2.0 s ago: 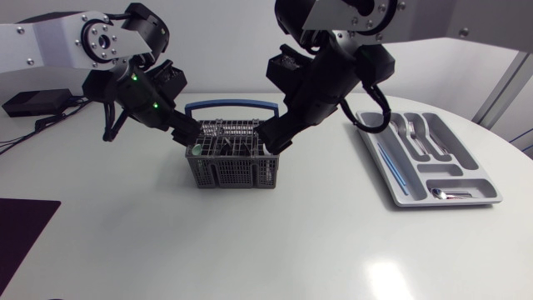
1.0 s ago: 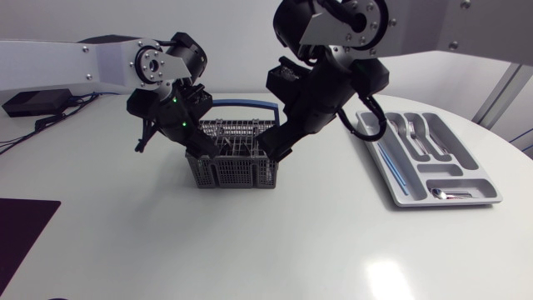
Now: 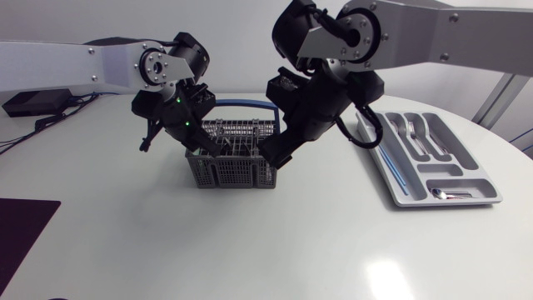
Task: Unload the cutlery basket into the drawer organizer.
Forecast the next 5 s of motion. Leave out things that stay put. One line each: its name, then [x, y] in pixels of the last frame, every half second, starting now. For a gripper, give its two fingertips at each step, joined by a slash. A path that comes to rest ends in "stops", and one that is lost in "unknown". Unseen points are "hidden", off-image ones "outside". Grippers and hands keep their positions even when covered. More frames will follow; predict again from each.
pale green plastic spoon: [201, 162] [203, 162] [203, 158] [199, 148] [192, 139] [190, 132] [203, 138] [235, 159] [260, 177] [268, 183] [269, 183]
robot's left gripper: [195, 150]/[197, 152] [199, 150]/[200, 151] [197, 141]/[197, 142] [193, 131]/[193, 132] [186, 133]/[187, 133] [178, 114]/[179, 115] [196, 130]/[196, 131] [232, 155]/[232, 155] [248, 169]/[249, 169] [257, 176]/[257, 176] [257, 176]/[258, 176]
robot's right gripper: [269, 167]/[299, 145] [271, 172]/[301, 149] [273, 180]/[302, 155] [277, 183]/[306, 157] [276, 191]/[304, 162] [275, 195]/[302, 160] [276, 192]/[304, 152] [276, 212]/[302, 166] [266, 212]/[290, 168] [260, 199]/[280, 164] [264, 191]/[274, 175]

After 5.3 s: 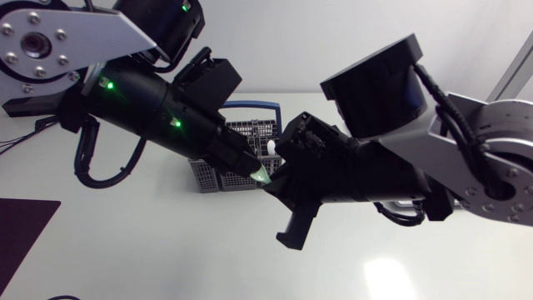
pale green plastic spoon: [270, 183] [280, 198] [291, 213] [340, 204] [404, 189] [448, 182] [458, 185] stops
robot's left gripper: [257, 175]/[258, 176] [256, 170]/[256, 171] [250, 133]/[251, 133] [220, 102]/[221, 102] [207, 124]/[208, 124] [204, 138]/[205, 138] [190, 131]/[211, 148] [191, 132]/[214, 150] [195, 141]/[217, 159] [210, 145]/[231, 163] [214, 145]/[235, 163]
robot's right gripper: [264, 191]/[268, 184] [265, 194]/[266, 192] [269, 212]/[270, 210] [315, 199]/[315, 198] [388, 187]/[388, 186] [436, 184]/[436, 184] [447, 187]/[447, 187] [452, 188]/[453, 181] [449, 195]/[456, 175] [425, 176]/[437, 153] [376, 172]/[391, 147]

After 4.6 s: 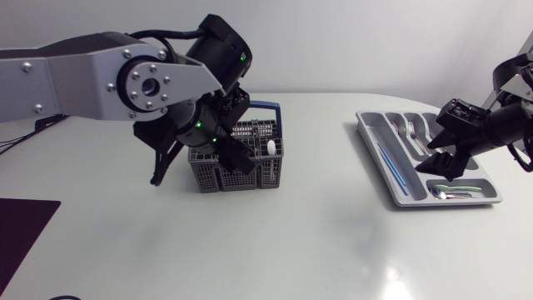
metal teaspoon with blue handle: hidden hidden hidden hidden hidden hidden hidden [230, 158] [227, 146] [218, 135] [240, 145]
robot's left gripper: [214, 144]/[236, 162] [213, 144]/[233, 162] [211, 139]/[232, 155] [214, 148]/[234, 163] [216, 148]/[235, 163] [216, 149]/[236, 164] [217, 148]/[236, 163] [215, 140]/[235, 155] [207, 122]/[229, 138] [200, 106]/[200, 107] [220, 124]/[220, 125]
robot's right gripper: [414, 173]/[427, 150] [362, 173]/[377, 147] [330, 185]/[348, 157] [319, 199]/[337, 169] [316, 201]/[334, 172] [316, 202]/[334, 173] [316, 205]/[333, 175] [316, 210]/[333, 179] [317, 209]/[335, 178] [319, 205]/[337, 172] [312, 192]/[333, 158]

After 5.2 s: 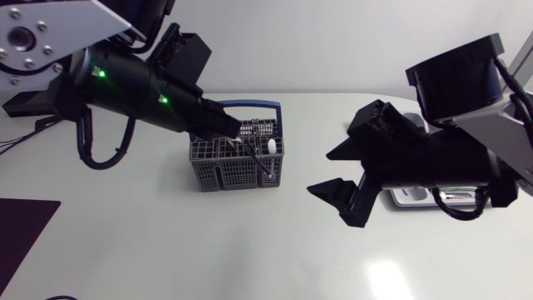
metal teaspoon with blue handle: [247, 148] [262, 156] [277, 164] [277, 165] [278, 165] [284, 173] [331, 172] [399, 177] [431, 187] [444, 187] [457, 188]
robot's left gripper: [232, 138]/[233, 138] [256, 154]/[256, 154] [262, 150]/[263, 151] [263, 152]/[264, 152] [263, 153]/[264, 153] [245, 123]/[264, 123] [213, 110]/[235, 109] [204, 122]/[239, 130] [205, 126]/[242, 142] [203, 148]/[238, 165] [207, 145]/[246, 154]
robot's right gripper: [306, 193]/[328, 159] [278, 187]/[299, 155] [271, 175]/[285, 157] [271, 166]/[276, 158] [270, 165]/[271, 165] [271, 177]/[271, 177] [323, 179]/[323, 179] [389, 183]/[389, 183] [424, 190]/[424, 190] [447, 186]/[447, 186] [455, 192]/[455, 192]

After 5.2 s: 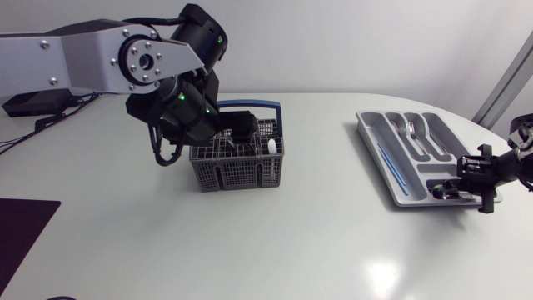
robot's left gripper: [206, 148]/[246, 148] [192, 157]/[230, 146] [192, 158]/[226, 145] [198, 162]/[230, 147] [209, 163]/[240, 145] [217, 154]/[246, 135] [220, 154]/[247, 137] [222, 151]/[241, 140] [227, 150]/[236, 145] [232, 147]/[234, 146] [234, 145]/[234, 145]
robot's right gripper: [457, 192]/[458, 189] [460, 195]/[461, 182] [448, 176]/[456, 153] [407, 181]/[419, 151] [378, 200]/[389, 169] [357, 215]/[368, 183] [342, 221]/[353, 188] [334, 225]/[344, 192] [330, 225]/[340, 192] [330, 229]/[340, 196] [329, 230]/[338, 197]

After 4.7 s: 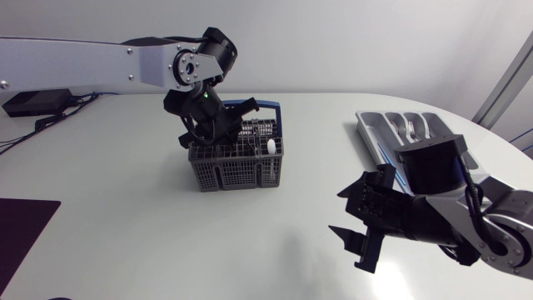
small silver utensil: [235, 154] [235, 153] [233, 149] [229, 140] [223, 128] [219, 118] [233, 120] [255, 135] [273, 151] [279, 157] [279, 157]
robot's left gripper: [233, 146]/[234, 146] [234, 145]/[234, 145] [231, 137]/[232, 137] [229, 135]/[230, 135] [225, 119]/[226, 119] [212, 99]/[212, 98] [228, 102]/[229, 102] [250, 117]/[250, 116] [268, 137]/[268, 137] stops
robot's right gripper: [329, 230]/[339, 197] [328, 230]/[338, 197] [327, 234]/[336, 201] [325, 236]/[335, 203] [324, 238]/[333, 204] [323, 233]/[335, 199] [316, 209]/[333, 175] [285, 196]/[306, 162] [267, 178]/[286, 153] [271, 162]/[284, 147] [273, 158]/[277, 153]

